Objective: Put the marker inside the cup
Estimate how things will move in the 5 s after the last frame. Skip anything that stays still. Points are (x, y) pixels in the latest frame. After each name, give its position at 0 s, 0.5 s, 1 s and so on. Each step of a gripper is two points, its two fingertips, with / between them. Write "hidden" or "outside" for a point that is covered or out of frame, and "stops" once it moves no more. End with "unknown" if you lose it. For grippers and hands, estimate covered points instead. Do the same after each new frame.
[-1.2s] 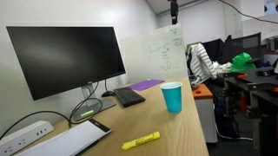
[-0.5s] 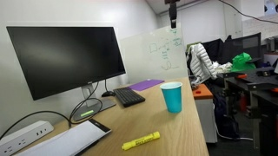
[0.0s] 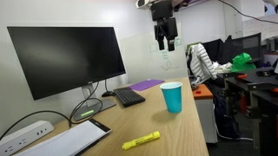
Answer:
yellow highlighter marker: (141, 140) (141, 140) (141, 140) (141, 141) (141, 141) (140, 140) (136, 126) (141, 101) (160, 77) (179, 62) (180, 63)
gripper: (162, 50)/(171, 51) (153, 77)/(165, 82) (149, 106)/(162, 116) (137, 124)/(146, 138) (134, 141)/(139, 152) (134, 145)/(135, 148) (127, 131)/(130, 132) (134, 105)/(138, 103) (157, 78)/(162, 75) (184, 59)/(187, 56) (180, 62)/(182, 59)

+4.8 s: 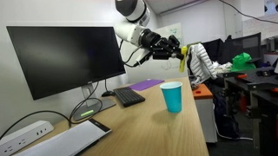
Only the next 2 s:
yellow highlighter marker: (183, 59) (175, 69) (171, 77) (172, 87) (175, 96)
gripper: (184, 59)/(186, 56) (176, 68)/(178, 66) (171, 75)/(174, 73) (167, 86)/(174, 80) (154, 81)/(168, 70)

